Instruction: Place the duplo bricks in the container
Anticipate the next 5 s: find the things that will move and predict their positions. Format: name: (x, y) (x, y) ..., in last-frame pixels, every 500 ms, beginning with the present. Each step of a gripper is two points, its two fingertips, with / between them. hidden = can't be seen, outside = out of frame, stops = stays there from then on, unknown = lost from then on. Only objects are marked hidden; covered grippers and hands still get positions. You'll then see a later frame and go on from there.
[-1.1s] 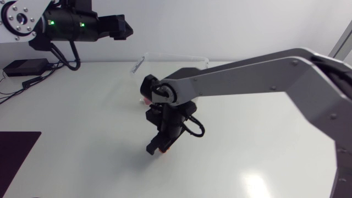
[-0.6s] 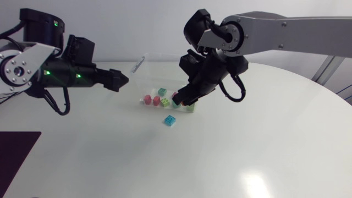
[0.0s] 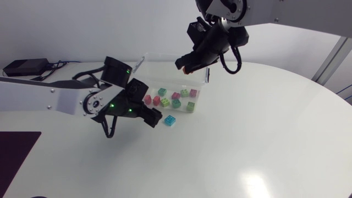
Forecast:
orange duplo brick: (187, 70) (190, 59) (183, 102) stops
light blue duplo brick: (170, 120) (170, 120) hidden hidden (169, 122) (169, 121) (170, 121) (169, 116) (163, 93) (156, 69) (158, 94)
robot's left gripper: (146, 111)/(162, 121) (155, 116)/(170, 127) (158, 115)/(173, 125) (159, 117)/(173, 126) (160, 119)/(173, 128) (165, 122)/(175, 129) (167, 124)/(173, 127) (165, 115)/(171, 118) (161, 62)/(168, 64) (150, 67)/(161, 70) (132, 55)/(153, 60)
robot's right gripper: (187, 73)/(195, 70) (189, 62)/(197, 60) (190, 63)/(205, 59) (198, 68)/(217, 63) (207, 75)/(226, 71) (211, 74)/(230, 70) (213, 77)/(231, 73) (216, 77)/(236, 73) (219, 90)/(239, 84) (222, 94)/(242, 88) (234, 87)/(258, 80)

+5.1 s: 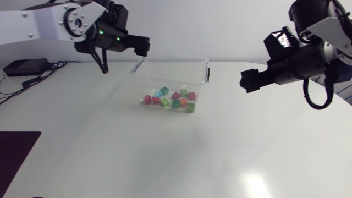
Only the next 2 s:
robot's left gripper: (126, 49)/(148, 53) (78, 44)/(107, 49) (36, 57)/(72, 63) (17, 80)/(56, 86) (12, 97)/(52, 102)
robot's right gripper: (239, 86)/(264, 79) (266, 89)/(295, 82) (281, 98)/(314, 91) (288, 109)/(322, 102) (291, 115)/(327, 109)

